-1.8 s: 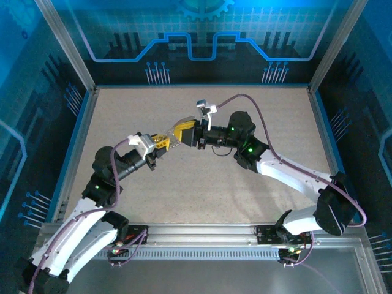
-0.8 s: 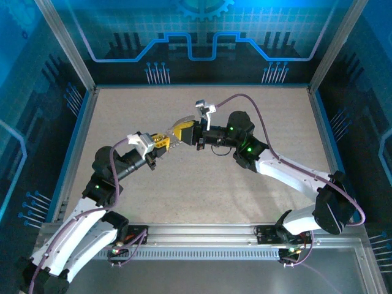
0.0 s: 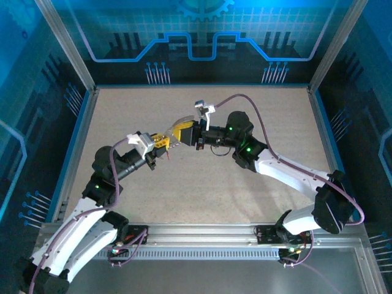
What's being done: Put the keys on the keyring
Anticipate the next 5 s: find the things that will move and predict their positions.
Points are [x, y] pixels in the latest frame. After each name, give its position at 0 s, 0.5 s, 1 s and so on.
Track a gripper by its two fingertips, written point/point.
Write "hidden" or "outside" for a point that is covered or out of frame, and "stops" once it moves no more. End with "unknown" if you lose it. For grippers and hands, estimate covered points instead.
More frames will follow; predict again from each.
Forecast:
robot's right gripper: [174, 132]/[174, 130] [172, 133]/[173, 132] [170, 138]/[171, 136] [170, 138]/[172, 135] [175, 145]/[177, 138] [178, 148]/[178, 138] [180, 140]/[179, 132] [177, 137]/[176, 129] [175, 134]/[174, 129] [174, 137]/[174, 134] [173, 139]/[173, 134]

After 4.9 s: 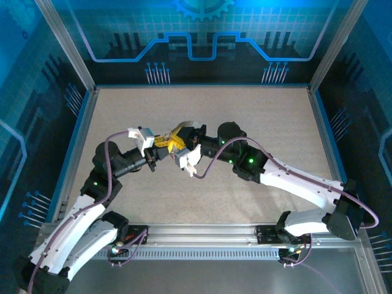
metal keyring plate with rings: [183, 134] [183, 135] [183, 137] [183, 143] [183, 147] [185, 151] [187, 155] [188, 156] [189, 157] [191, 162] [196, 168]
key with red tag: [172, 156] [172, 158] [172, 160] [169, 161] [168, 164] [169, 169] [170, 173] [170, 175] [171, 176] [175, 179] [184, 185]
key with yellow tag: [170, 145] [170, 146] [170, 147] [169, 149] [166, 152] [169, 159] [171, 166] [171, 168] [171, 168] hidden hidden
robot's left gripper: [172, 140]/[173, 141] [172, 140]/[172, 141] [171, 141]/[172, 142] [171, 145]/[172, 146] [171, 147]/[171, 149] [171, 154]/[172, 155] [173, 161]/[174, 162] [173, 162]/[174, 164] [174, 163]/[174, 165] [172, 160]/[176, 169] [166, 165]/[171, 187]
robot's right gripper: [173, 138]/[173, 135] [173, 137]/[173, 132] [175, 140]/[175, 134] [175, 142]/[174, 137] [173, 144]/[172, 139] [182, 151]/[180, 144] [186, 153]/[186, 153] [193, 160]/[189, 153] [190, 157]/[189, 155] [190, 159]/[190, 159] [205, 166]/[205, 166]

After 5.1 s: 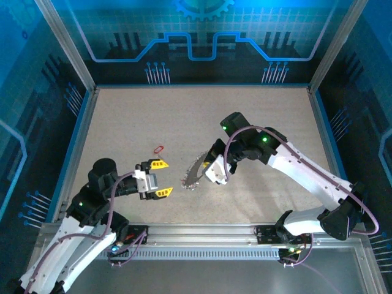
metal keyring plate with rings: [197, 170] [196, 175] stops
key with red tag: [186, 187] [187, 194] [186, 195] [186, 195] [186, 196] [187, 197] [186, 196] [189, 197] [189, 196] [187, 195] [186, 194]
robot's left gripper: [169, 167]/[172, 187] [185, 178]/[184, 192] [191, 179]/[189, 187] [192, 179]/[190, 187] [191, 182]/[190, 187] [192, 182]/[191, 187] [192, 182]/[191, 186] [193, 182]/[192, 186] [193, 181]/[192, 187] [194, 181]/[193, 185] [194, 183]/[194, 183]
robot's right gripper: [205, 166]/[205, 166] [203, 172]/[202, 171] [201, 173]/[201, 173] [201, 173]/[200, 173] [201, 174]/[201, 174] [201, 175]/[201, 175] [203, 174]/[203, 174] stops

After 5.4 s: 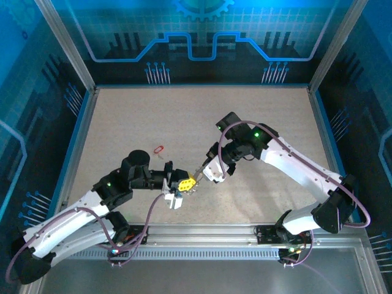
metal keyring plate with rings: [197, 176] [203, 178] [202, 176] [203, 175] [202, 171] [200, 167] [201, 168] [198, 169] [196, 169] [194, 167] [193, 167]
key with red tag: [186, 194] [198, 193] [204, 195] [202, 200] [201, 193] [200, 187] [204, 189] [196, 189] stops
key with yellow tag: hidden hidden hidden [208, 168] [206, 166] [204, 164] [203, 164] [195, 164] stops
robot's left gripper: [195, 181]/[195, 182] [200, 176]/[200, 176] [201, 167]/[201, 168] [202, 165]/[202, 166] [201, 164]/[201, 165] [201, 163]/[201, 163] [199, 157]/[199, 163] [193, 153]/[195, 159] [193, 152]/[194, 160] [191, 157]/[193, 167] [192, 159]/[192, 163]
robot's right gripper: [205, 172]/[204, 171] [209, 168]/[206, 165] [218, 160]/[214, 151] [206, 167]/[205, 161] [206, 167]/[204, 161] [203, 164]/[203, 161] [202, 162]/[202, 162] [199, 161]/[199, 160] [197, 161]/[197, 161] [197, 160]/[197, 159] [194, 160]/[194, 160]

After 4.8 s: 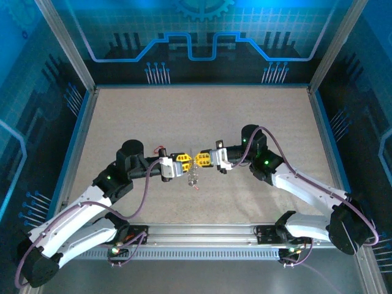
key with red tag: [196, 187] [196, 190] [197, 192] [187, 183] [195, 183] [194, 181] [193, 182] [189, 184] [186, 185] stops
key with yellow tag: [194, 165] [194, 165] [195, 166] [189, 159] [194, 160] [194, 158] [195, 157] [193, 158] [194, 158] [192, 157] [190, 156]
robot's left gripper: [192, 159]/[192, 163] [191, 159]/[192, 163] [192, 162]/[192, 162] [188, 156]/[188, 157] [188, 156]/[188, 157] [189, 150]/[190, 156] [188, 148]/[190, 155] [191, 152]/[191, 155] [189, 154]/[189, 155] stops
robot's right gripper: [194, 160]/[194, 160] [194, 160]/[194, 160] [194, 162]/[194, 161] [192, 157]/[192, 152] [192, 158]/[191, 153] [191, 154]/[191, 154] [195, 153]/[195, 153] [194, 154]/[194, 154] [193, 157]/[193, 152] [190, 155]/[189, 154] [189, 154]/[189, 154]

